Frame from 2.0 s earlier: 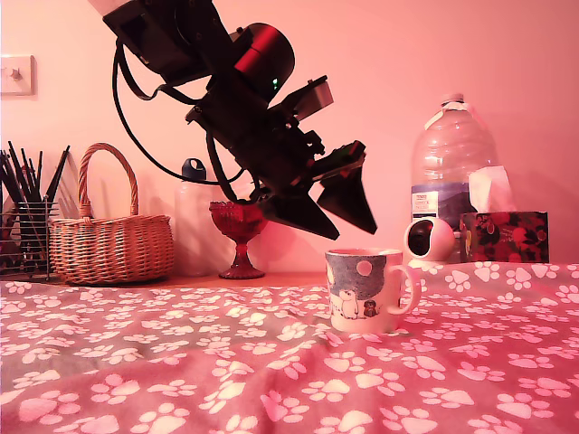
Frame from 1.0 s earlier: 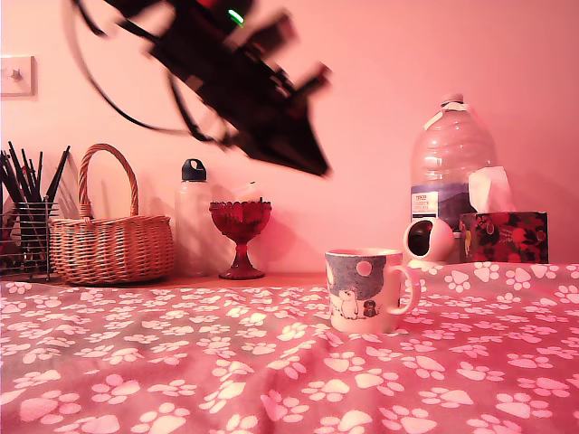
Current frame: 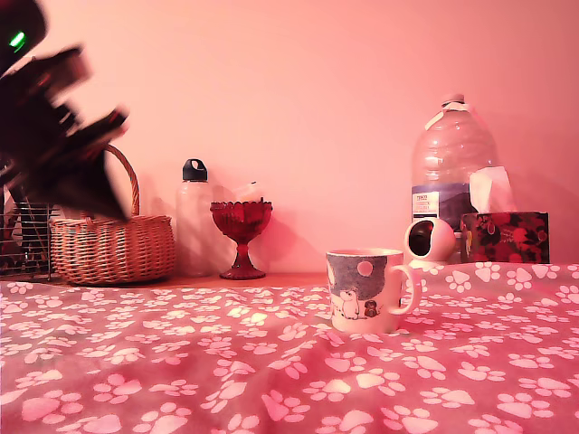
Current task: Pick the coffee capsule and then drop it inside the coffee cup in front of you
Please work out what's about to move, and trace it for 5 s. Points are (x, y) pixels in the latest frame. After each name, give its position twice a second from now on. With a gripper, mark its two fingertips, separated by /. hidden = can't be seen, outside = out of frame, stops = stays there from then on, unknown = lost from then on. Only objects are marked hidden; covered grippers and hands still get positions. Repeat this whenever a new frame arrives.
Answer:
dark coffee capsule: hidden (192, 336) (187, 387) stops
gripper: (122, 222)/(123, 221) (60, 245)/(60, 245) (29, 217)/(29, 217) (54, 193)/(55, 193) (69, 195)/(70, 195) (106, 173)/(107, 173) (110, 110)/(110, 110) (110, 145)/(111, 145) (86, 208)/(86, 208) (65, 228)/(65, 228) (74, 266)/(82, 263)

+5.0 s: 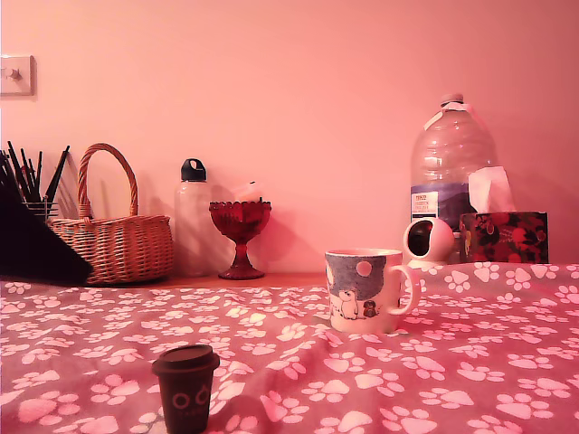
dark coffee capsule: (187, 387) (187, 387) (187, 387) (187, 387) (187, 387) (192, 386) (198, 385) (198, 381) (200, 359) (214, 282) (223, 230)
gripper: (74, 266)/(82, 263) (93, 291)/(124, 298) (131, 282)/(161, 290) (141, 331)/(167, 345) (143, 377)/(165, 400) (166, 402)/(193, 422) (182, 390)/(208, 405) (195, 378)/(214, 389) (195, 379)/(209, 387) (209, 286)/(224, 288) (225, 213)/(241, 213)

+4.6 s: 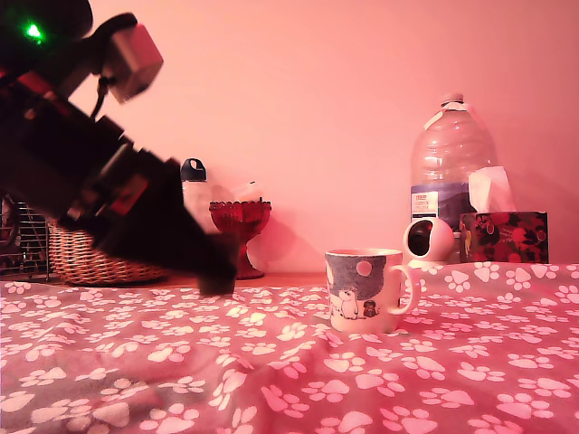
dark coffee capsule: (217, 264) (224, 222) (232, 180) (263, 176) (295, 172) (324, 175) (342, 184) (350, 209) (360, 215) (357, 240) (356, 247)
gripper: (212, 269)/(227, 271) (228, 203)/(245, 203) (233, 182)/(250, 180) (254, 136)/(272, 131) (290, 177)/(308, 172) (322, 186)/(340, 180) (341, 185)/(359, 179) (347, 216)/(365, 211) (354, 221)/(372, 216) (353, 252)/(371, 249) (353, 252)/(371, 249)

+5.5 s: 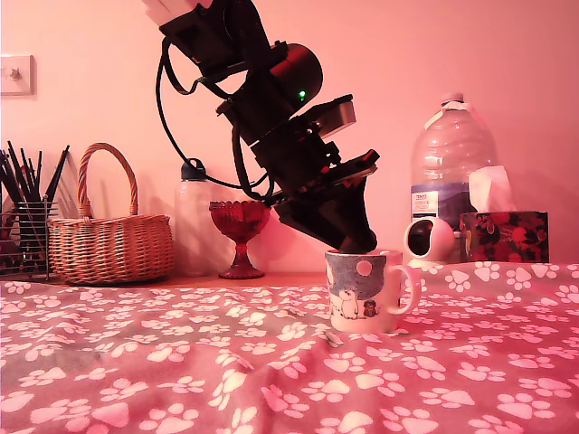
dark coffee capsule: (356, 247) (361, 254) (367, 266) stops
gripper: (353, 252)/(372, 249) (351, 252)/(374, 248) (345, 234)/(391, 224) (354, 223)/(376, 215) (353, 210)/(353, 210) (236, 169)/(236, 169) (134, 163)/(135, 162) (54, 195)/(54, 195) (13, 227)/(14, 227) outside outside

